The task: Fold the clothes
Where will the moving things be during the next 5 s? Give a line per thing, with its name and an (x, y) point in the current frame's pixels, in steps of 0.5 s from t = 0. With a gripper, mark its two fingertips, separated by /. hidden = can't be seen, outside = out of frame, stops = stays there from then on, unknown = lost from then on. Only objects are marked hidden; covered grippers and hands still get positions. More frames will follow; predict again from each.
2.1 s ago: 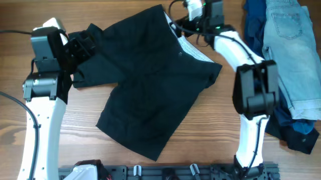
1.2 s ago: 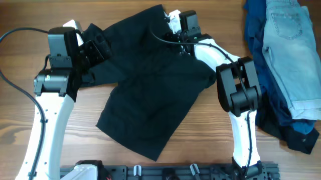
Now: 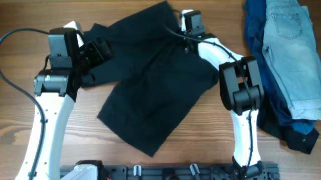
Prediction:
black shorts: (151, 76) (168, 65) (170, 65) (170, 65) (170, 65) (159, 64) (149, 62) (141, 61) stops
robot's left gripper: (86, 55)/(109, 43) (87, 55)/(110, 44) (93, 64)/(115, 53) (107, 84)/(129, 76) (106, 93)/(128, 85) (118, 89)/(118, 89) (98, 71)/(98, 71) (74, 71)/(97, 65) (80, 85)/(104, 72) (94, 116)/(114, 99) (91, 119)/(109, 101)
robot's right gripper: (182, 33)/(182, 33) (208, 34)/(208, 34) (200, 21)/(221, 27) (192, 19)/(217, 20) (191, 21)/(216, 21) (191, 22)/(216, 22) (191, 22)/(216, 22) (189, 22)/(213, 22) (192, 48)/(217, 49) (188, 82)/(211, 83) (184, 95)/(206, 95)

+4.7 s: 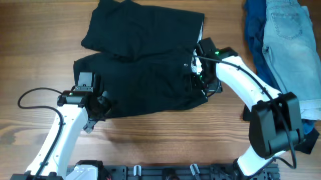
black shorts: (141, 61) (141, 61) (141, 61) (141, 61) (141, 60) (147, 66) (151, 66) (154, 59) (156, 53) (159, 49) (162, 45)
robot's left gripper: (94, 124)/(112, 106) (91, 122)/(109, 105) (94, 121)/(107, 109) (100, 113)/(100, 113) (98, 114)/(98, 114) (92, 112)/(92, 112) (91, 95)/(91, 95) (101, 51)/(101, 51) (98, 29)/(98, 29) (105, 15)/(105, 15) (112, 6)/(112, 6)
robot's right gripper: (185, 91)/(207, 91) (184, 96)/(206, 95) (186, 96)/(204, 96) (194, 98)/(197, 98) (201, 91)/(201, 91) (207, 96)/(207, 96) (206, 84)/(207, 84) (205, 63)/(206, 63) (214, 37)/(214, 38) (215, 28)/(215, 28) (218, 24)/(218, 24)

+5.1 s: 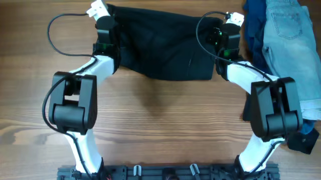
robot's left gripper: (113, 8)/(113, 8) (102, 15)/(122, 6) (92, 38)/(117, 32) (89, 50)/(112, 44) (88, 64)/(108, 57) (96, 59)/(104, 56) (95, 56)/(95, 56) (96, 59)/(101, 57) (100, 59)/(101, 58) (99, 62)/(99, 62) (93, 62)/(93, 62)
robot's right gripper: (219, 24)/(219, 24) (222, 18)/(241, 28) (205, 42)/(226, 46) (199, 55)/(220, 56) (197, 61)/(216, 62) (199, 65)/(213, 66) (199, 64)/(213, 66) (201, 68)/(211, 68) (204, 68)/(215, 69) (209, 69)/(211, 69) (217, 65)/(219, 66)

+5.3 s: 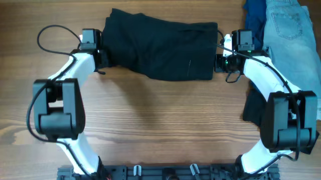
black shorts: (160, 47) (160, 47) (160, 47) (160, 47) (159, 47) (155, 49) (151, 52) stops
robot's left gripper: (93, 63)/(101, 61) (89, 58)/(103, 53) (99, 58)/(109, 55) (107, 59)/(107, 59) (104, 60)/(104, 60) (98, 67)/(98, 67) (98, 78)/(98, 78) (82, 66)/(100, 58) (88, 51)/(103, 45) (94, 58)/(107, 54) (100, 56)/(100, 56)
robot's right gripper: (217, 65)/(219, 65) (215, 65)/(220, 65) (215, 64)/(219, 64) (215, 64)/(219, 64) (215, 64)/(219, 64) (214, 62)/(220, 62) (211, 59)/(219, 59) (209, 55)/(218, 55) (208, 51)/(217, 51) (207, 47)/(217, 47) (202, 51)/(212, 51)

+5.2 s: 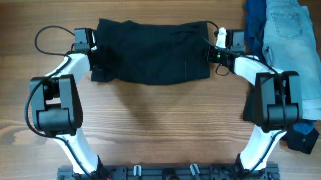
black shorts: (149, 53) (149, 53) (153, 53) (148, 53) (135, 52) (128, 51) (121, 51) (118, 52) (115, 54) stops
robot's left gripper: (100, 56)/(100, 56) (100, 56)/(100, 56) (102, 56)/(102, 56) (104, 56)/(104, 56) (104, 56)/(104, 56) (99, 59)/(114, 55) (67, 48)/(90, 38) (50, 50)/(73, 37) (51, 51)/(74, 38) (78, 53)/(100, 45) (105, 56)/(128, 52)
robot's right gripper: (201, 52)/(211, 53) (202, 52)/(203, 52) (209, 53)/(209, 53) (196, 43)/(196, 43) (148, 42)/(148, 42) (134, 38)/(134, 38) (130, 33)/(130, 33) (108, 45)/(112, 43) (105, 40)/(121, 32) (138, 46)/(156, 41) (165, 41)/(183, 39)

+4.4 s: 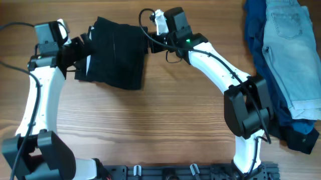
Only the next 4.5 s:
black shorts: (113, 55) (113, 55) (113, 55) (109, 50) (104, 46) (93, 45) (79, 44) (71, 43) stops
robot's left gripper: (70, 52)/(93, 43) (102, 54)/(125, 50) (119, 65)/(143, 64) (128, 80)/(147, 81) (118, 76)/(118, 76) (72, 69)/(72, 69) (45, 61)/(45, 61) (25, 73)/(46, 61) (66, 30)/(92, 28) (79, 38)/(102, 37)
robot's right gripper: (135, 44)/(154, 40) (160, 41)/(179, 39) (177, 36)/(196, 35) (180, 35)/(199, 34) (180, 33)/(199, 32) stops

